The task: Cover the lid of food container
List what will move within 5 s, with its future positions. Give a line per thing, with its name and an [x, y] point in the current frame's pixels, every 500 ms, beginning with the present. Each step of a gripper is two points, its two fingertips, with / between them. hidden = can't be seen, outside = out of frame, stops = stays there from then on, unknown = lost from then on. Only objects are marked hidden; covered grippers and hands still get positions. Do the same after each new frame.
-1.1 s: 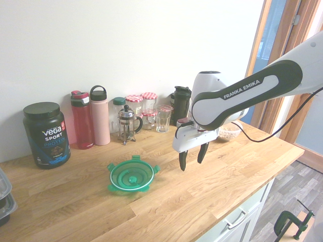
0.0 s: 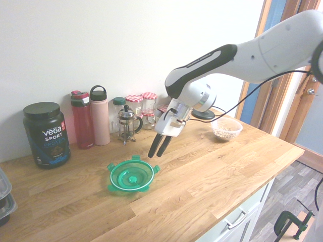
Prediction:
green plastic lid: [132, 175] [132, 175] [132, 175] [132, 176] [130, 177] [129, 178] [130, 178] [143, 164] [176, 131] [207, 109] [225, 96]
robot gripper: [150, 157]/[158, 156] [137, 160]/[147, 159] [135, 163]/[146, 164] [135, 169]/[146, 171] [136, 172]/[145, 174] [138, 173]/[144, 175] [140, 173]/[145, 174] [154, 157]/[157, 157] [185, 123]/[187, 122] [213, 100]/[214, 99] [229, 88]/[231, 87]

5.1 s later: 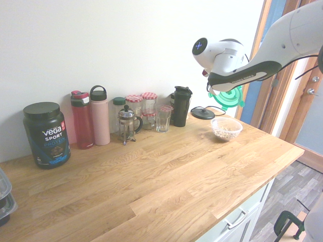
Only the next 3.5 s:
green plastic lid: [227, 94] [244, 101] [242, 107] [236, 112] [231, 113] [229, 119] [226, 124] [226, 124]
robot gripper: [231, 87]/[233, 86] [243, 92]/[244, 90] [239, 100]/[240, 98] [232, 105]/[233, 103] [226, 108]/[227, 106] [222, 117]/[223, 114] [216, 127]/[225, 115] [199, 135]/[212, 123]

